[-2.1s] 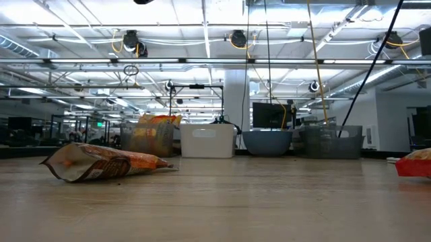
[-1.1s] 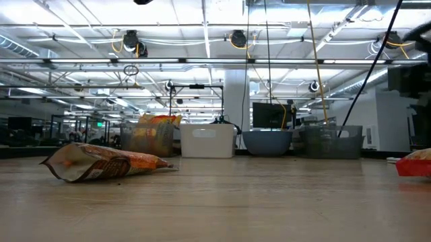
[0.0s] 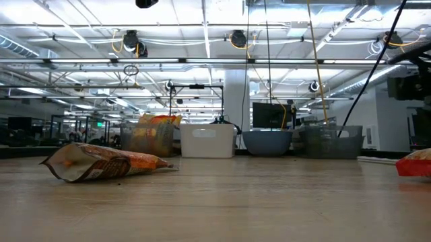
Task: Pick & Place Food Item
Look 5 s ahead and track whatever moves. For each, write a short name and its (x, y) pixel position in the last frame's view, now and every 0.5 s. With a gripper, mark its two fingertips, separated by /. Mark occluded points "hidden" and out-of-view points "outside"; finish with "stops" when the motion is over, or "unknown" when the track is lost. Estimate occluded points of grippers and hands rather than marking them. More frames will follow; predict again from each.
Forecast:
slim silver snack packet: (382, 161) (322, 105) (262, 48) (226, 15) hidden hidden hidden hidden hidden hidden hidden
robot's right gripper: outside (386, 112)/(386, 112) (303, 15)/(303, 15) outside outside outside outside outside outside outside outside

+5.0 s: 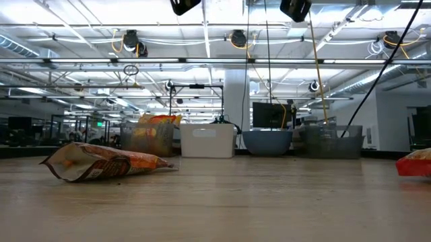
slim silver snack packet: hidden hidden (230, 20) (201, 69) (208, 98) (210, 109) (216, 115) (215, 121) (213, 128) (211, 134) (211, 136)
robot's left gripper: outside (212, 6)/(212, 2) (220, 29)/(221, 27) (210, 71)/(211, 68) (204, 109)/(206, 108) (208, 106)/(210, 104) (218, 116)/(220, 115) (213, 118)/(215, 117) (210, 129)/(212, 129) (210, 136)/(212, 135) (208, 138)/(212, 137)
robot's right gripper: outside outside/(262, 6) (274, 11)/(278, 28) (279, 18)/(280, 35) (262, 28)/(268, 41) (262, 28)/(268, 39) (268, 21)/(273, 33) (275, 26)/(280, 37) (275, 27)/(280, 38) (277, 32)/(283, 42) (277, 33)/(283, 43)

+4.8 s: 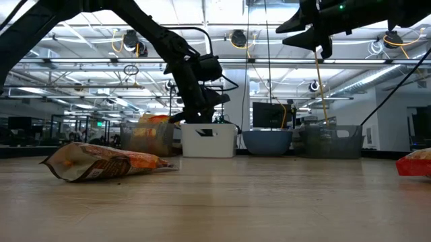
robot's left gripper: (209, 138)/(211, 137) (208, 138)/(213, 136) (212, 108)/(217, 105) (228, 45)/(231, 39) outside outside (143, 7)/outside (107, 3)/outside (103, 83)/(104, 72) (130, 104)/(133, 94) (130, 125)/(133, 115)
robot's right gripper: (277, 33)/(283, 43) (277, 34)/(283, 44) (277, 35)/(283, 44) (277, 35)/(283, 45) (272, 31)/(275, 43) (273, 28)/(274, 41) (265, 28)/(267, 44) (249, 31)/(252, 50) (245, 19)/(247, 39) (243, 24)/(243, 44) (244, 21)/(243, 42)

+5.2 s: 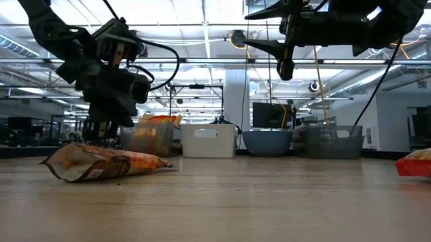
orange taco mix bag: (104, 163) (104, 163) (104, 163) (104, 163) (101, 163) (94, 164) (90, 164) (90, 165) (104, 159) (118, 141) (126, 116)
robot's left gripper: (133, 124)/(136, 113) (139, 119)/(147, 96) (124, 141)/(134, 111) (139, 155)/(147, 127) (144, 164)/(151, 134) (126, 171)/(130, 145) (125, 163)/(126, 154) (125, 157)/(125, 156) (131, 141)/(131, 141) (144, 107)/(144, 106) (129, 82)/(129, 82)

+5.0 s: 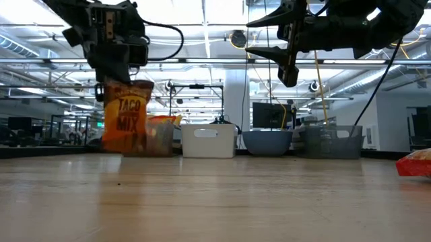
orange taco mix bag: (126, 116) (149, 75) (173, 67) (202, 52) (211, 45) (215, 42) (217, 41) (218, 43) (218, 46) (243, 45) (280, 52)
robot's left gripper: (129, 82)/(129, 82) (147, 47)/(147, 47) (170, 39)/(169, 39) (198, 25)/(198, 25) (206, 14)/(206, 14) (207, 14)/(207, 14) (207, 14)/(207, 13) (208, 16)/(208, 16) (217, 24)/(218, 12) (200, 21)/(200, 5) (191, 13)/outside
robot's right gripper: (246, 29)/(245, 50) (245, 31)/(245, 52) (248, 14)/(247, 33) outside/(242, 16) (232, 0)/(230, 17) (222, 8)/(221, 24) (222, 11)/(221, 19) (221, 16)/(221, 16) (222, 17)/(222, 17) (244, 21)/(244, 21) (282, 26)/(282, 26)

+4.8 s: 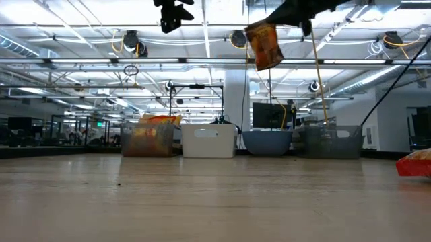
orange taco mix bag: (265, 46) (304, 61) (329, 82) (334, 105) (334, 119) (336, 127) (337, 132) (338, 134) stops
robot's left gripper: (192, 18)/(192, 3) (191, 9)/outside (192, 4)/outside (192, 4)/outside (192, 5)/outside (202, 1)/outside outside outside outside outside (195, 23)/(198, 10)
robot's right gripper: (266, 22)/(266, 22) (305, 38)/(305, 38) (329, 64)/(329, 64) (332, 84)/(332, 84) (335, 96)/(335, 96) (332, 105)/(332, 105) (335, 115)/(335, 115) (335, 116)/(336, 116) (331, 115)/(339, 115) (323, 97)/(334, 99) (304, 46)/(313, 48)

